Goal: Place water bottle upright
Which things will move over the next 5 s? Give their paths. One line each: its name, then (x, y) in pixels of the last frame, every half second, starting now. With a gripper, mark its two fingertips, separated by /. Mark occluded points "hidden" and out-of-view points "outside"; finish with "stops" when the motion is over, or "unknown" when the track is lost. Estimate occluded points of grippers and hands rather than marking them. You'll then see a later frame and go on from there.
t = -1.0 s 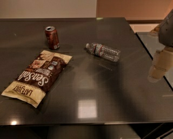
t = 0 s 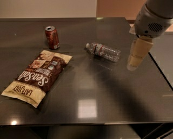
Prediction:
clear plastic water bottle: (104, 52) (104, 52) (104, 52) (104, 52) (104, 52) (103, 53) (103, 50) (100, 45) (95, 37) (94, 36) (97, 36)
robot gripper: (131, 69)/(131, 31) (111, 58)/(116, 30) (99, 56)/(105, 33) (91, 56)/(98, 37) (92, 56)/(97, 41) (92, 56)/(97, 45) (92, 53)/(97, 44) (91, 47)/(95, 39) (86, 38)/(90, 31) (85, 36)/(89, 29) (89, 34)/(92, 27)

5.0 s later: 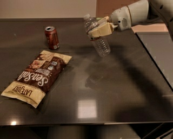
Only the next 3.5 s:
clear plastic water bottle: (97, 36) (103, 37) (106, 38) (107, 40) (108, 41) (108, 43) (109, 44) (109, 46)
robot gripper: (89, 34)/(92, 27) (98, 36)/(99, 28) (102, 37)/(103, 29) (103, 39)/(104, 31) (104, 40)/(105, 32) (106, 46)/(108, 31) (108, 51)/(111, 30) (109, 54)/(113, 29)

